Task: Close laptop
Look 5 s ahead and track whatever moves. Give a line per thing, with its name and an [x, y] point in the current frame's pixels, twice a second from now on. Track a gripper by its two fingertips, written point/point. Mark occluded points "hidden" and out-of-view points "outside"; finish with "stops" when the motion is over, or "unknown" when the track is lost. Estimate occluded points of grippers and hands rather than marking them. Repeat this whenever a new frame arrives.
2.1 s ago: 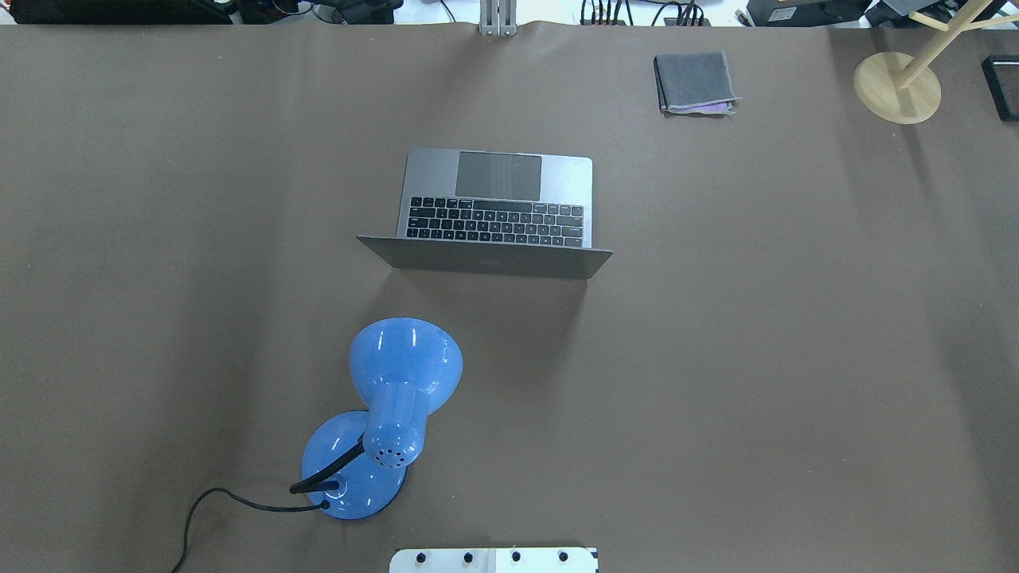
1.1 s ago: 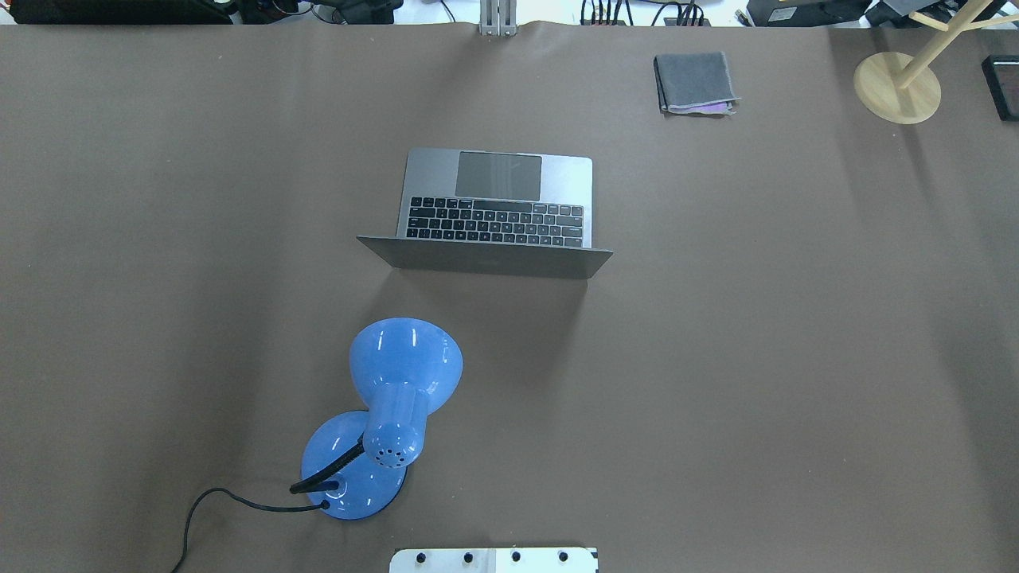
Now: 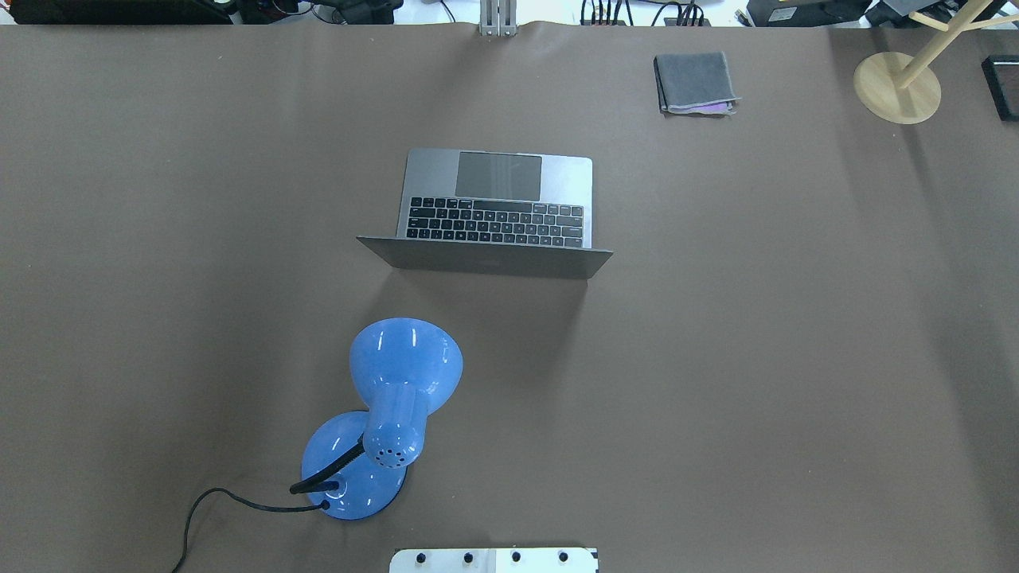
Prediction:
robot's left gripper: outside outside outside outside outside outside [64, 182]/[90, 192] [216, 229]/[216, 229] [329, 292]/[329, 292] [361, 311]/[361, 311] [384, 300]/[384, 300]
robot's right gripper: outside outside outside outside outside [963, 254]/[1002, 253] [857, 267]/[881, 271] [761, 300]/[761, 300] [685, 352]/[685, 352] [605, 350]/[605, 350] [584, 324]/[584, 324]

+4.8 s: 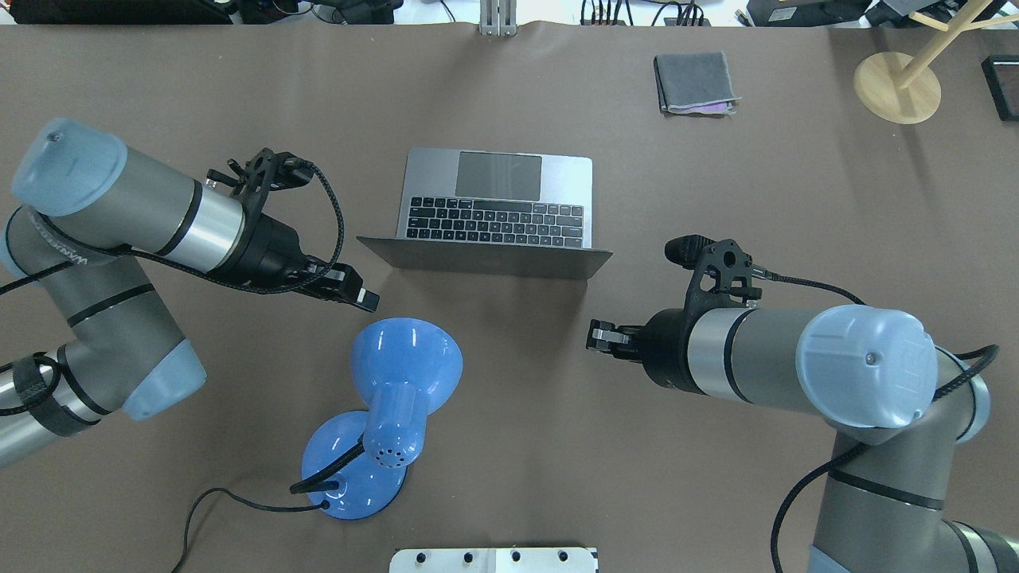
robot's left gripper: [376, 305]/[376, 305] [391, 290]/[391, 290] [399, 257]/[399, 257] [391, 221]/[391, 221] [394, 205]/[394, 205] [403, 185]/[403, 185] [409, 169]/[409, 169] [408, 157]/[408, 157] [417, 160]/[417, 160] [424, 154]/[424, 154] [385, 144]/[385, 144]
robot's right gripper: [590, 339]/[590, 339] [585, 300]/[585, 300] [590, 278]/[590, 278] [585, 247]/[585, 247] [587, 208]/[587, 208] [587, 175]/[587, 175] [583, 159]/[583, 159] [578, 158]/[578, 158] [578, 163]/[578, 163] [573, 154]/[573, 154] [633, 153]/[633, 153]

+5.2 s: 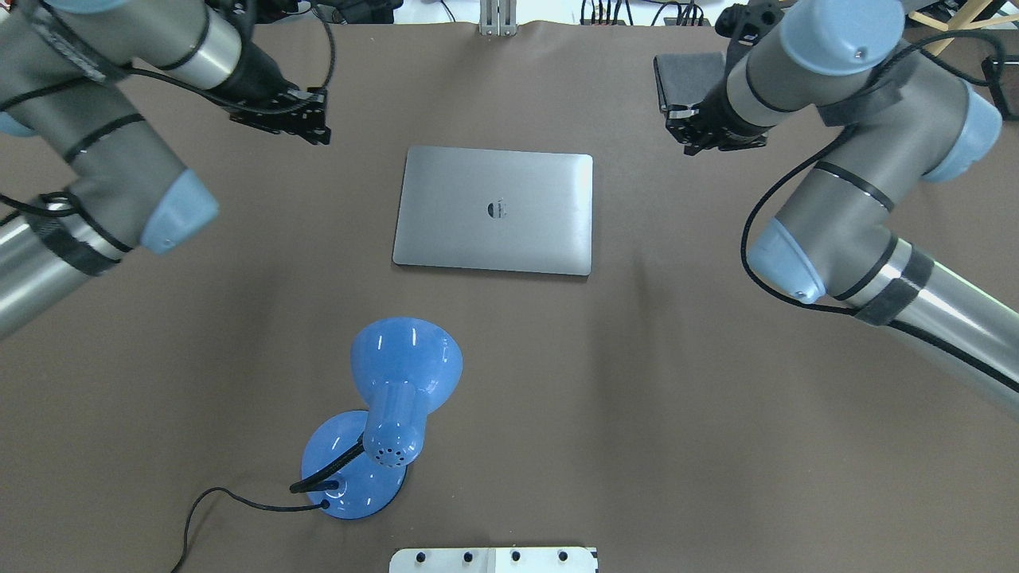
robot's left gripper: [324, 139]/[329, 139] [97, 112]/[151, 127] outside outside outside outside outside stops
robot's right gripper: [685, 148]/[685, 148] [811, 152]/[847, 150] [1010, 213]/outside outside outside outside outside stops

